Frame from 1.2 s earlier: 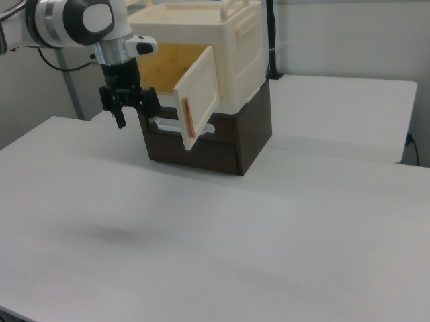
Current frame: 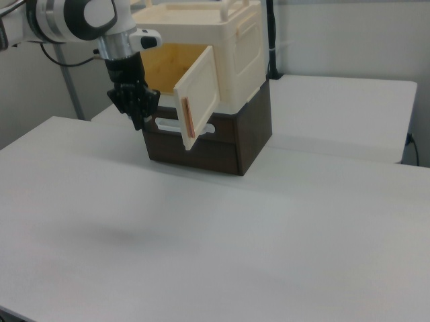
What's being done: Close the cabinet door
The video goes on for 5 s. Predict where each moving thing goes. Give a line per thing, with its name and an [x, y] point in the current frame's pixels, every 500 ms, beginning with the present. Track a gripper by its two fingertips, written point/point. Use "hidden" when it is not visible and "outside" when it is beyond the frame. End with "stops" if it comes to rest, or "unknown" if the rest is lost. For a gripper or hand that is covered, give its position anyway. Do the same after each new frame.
cream cabinet door with orange handle: [198, 96] [198, 96] [198, 96] [198, 96] [197, 96] [188, 95] [169, 85] [171, 80] [174, 75] [177, 70] [177, 70]
gripper: [149, 130]/[140, 129] [156, 106]/[155, 106] [168, 71]/[168, 71] [199, 68]/[199, 68] [203, 81]/[203, 80] [182, 83]/[181, 83] [171, 68]/[171, 67] [177, 60]/[176, 60] [178, 59]/[178, 59] stops

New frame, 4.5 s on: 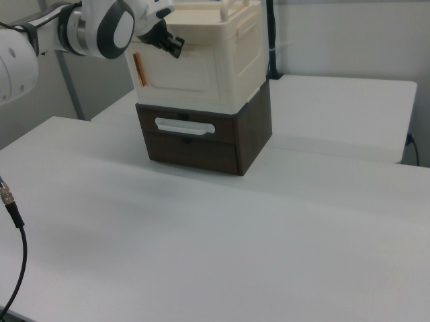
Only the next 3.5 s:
gripper: [178, 55]/[178, 55] [179, 56]/[178, 56] [179, 54]/[178, 54] [180, 53]/[179, 52] [172, 87]/[171, 87] [148, 116]/[148, 116] [145, 124]/[144, 124] [160, 125]/[143, 124]

